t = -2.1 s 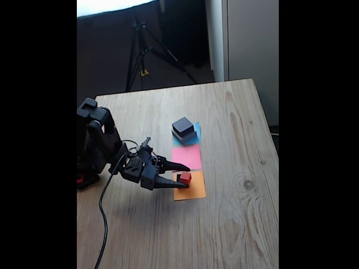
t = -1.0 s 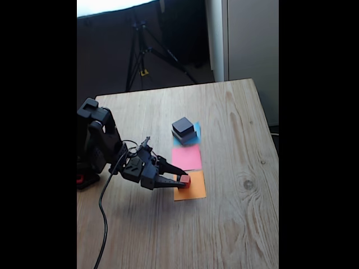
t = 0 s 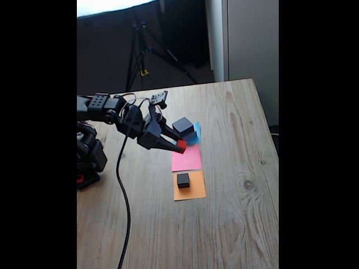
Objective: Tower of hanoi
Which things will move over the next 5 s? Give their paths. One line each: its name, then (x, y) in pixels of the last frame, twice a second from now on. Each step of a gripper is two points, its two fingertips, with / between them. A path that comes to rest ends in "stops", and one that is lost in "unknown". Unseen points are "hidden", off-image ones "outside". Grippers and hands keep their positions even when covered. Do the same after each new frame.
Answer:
small red cube: (181, 147) (146, 107) (162, 131) (170, 141) (178, 151) (182, 156) (185, 158) stops
black robot gripper: (183, 151)/(183, 142) (148, 110)/(149, 103) (163, 134)/(164, 127) (172, 144)/(171, 137) (180, 155)/(179, 147) (183, 159)/(182, 151) (186, 161)/(185, 154) (185, 161)/(183, 146) (177, 161)/(176, 151) (169, 160)/(169, 156) (140, 146)/(141, 142)

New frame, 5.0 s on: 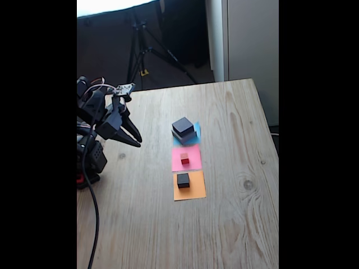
black robot gripper: (140, 146)/(141, 142) (146, 165)/(153, 151) (164, 175)/(171, 159) (172, 181)/(178, 162) (173, 185)/(179, 164) (173, 189)/(180, 169) (174, 192)/(181, 171) (177, 192)/(183, 171) (180, 191)/(185, 172) (182, 190)/(187, 173) (183, 189)/(186, 174)

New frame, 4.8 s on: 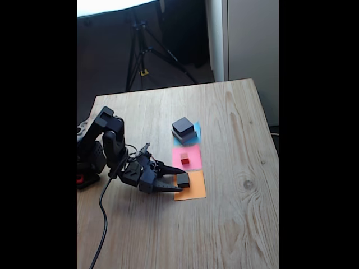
small black block: (183, 180) (183, 181) (181, 182) (176, 175) (171, 163) (167, 151) (156, 132) (141, 108) (158, 116) (171, 120) (175, 120)
black robot gripper: (183, 189)/(187, 174) (183, 189)/(185, 175) (182, 189)/(182, 175) (178, 181)/(178, 169) (174, 170)/(173, 157) (170, 159)/(168, 146) (159, 140)/(157, 128) (143, 115)/(141, 104) (161, 121)/(156, 112) (174, 125)/(168, 117) (179, 125)/(173, 118)

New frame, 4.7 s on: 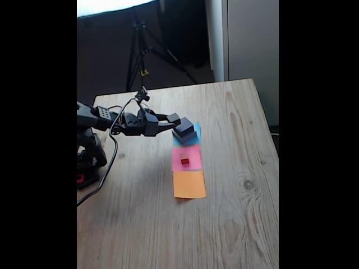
small black block: (174, 120) (176, 121) (179, 122) stops
black robot gripper: (177, 125)/(172, 118) (180, 126)/(174, 118) (182, 127)/(176, 119) (184, 128)/(177, 120) (184, 126)/(178, 117) (182, 123)/(176, 112) (166, 116)/(164, 110) (144, 114)/(144, 110) (145, 129)/(146, 122) (172, 153)/(172, 141) (179, 157)/(179, 144)

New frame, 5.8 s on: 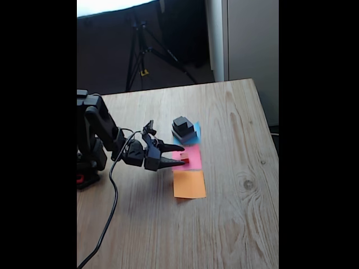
small red cube: (185, 159) (185, 159) (185, 159) (185, 159) (185, 159) (184, 158) (186, 149) (164, 110) (143, 85) (153, 96) (172, 111)
black robot gripper: (186, 163)/(185, 150) (189, 163)/(188, 150) (187, 164)/(186, 151) (186, 164)/(185, 152) (187, 163)/(186, 153) (188, 162)/(186, 153) (189, 152)/(187, 144) (168, 115)/(166, 106) (147, 89)/(145, 81) (158, 100)/(154, 93) (177, 114)/(172, 108)

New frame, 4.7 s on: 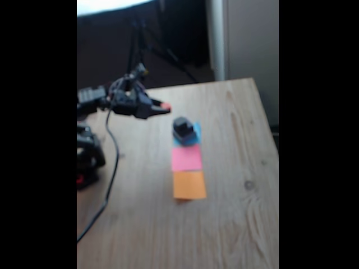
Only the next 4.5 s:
small red cube: (165, 108) (176, 113) (177, 117) stops
black robot gripper: (170, 111)/(165, 105) (181, 116)/(176, 110) (182, 120)/(177, 113) (182, 121)/(177, 114) (183, 121)/(177, 111) (175, 111)/(168, 101) (153, 93)/(151, 88) (132, 92)/(131, 87) (129, 103)/(130, 98) (128, 115)/(130, 110)

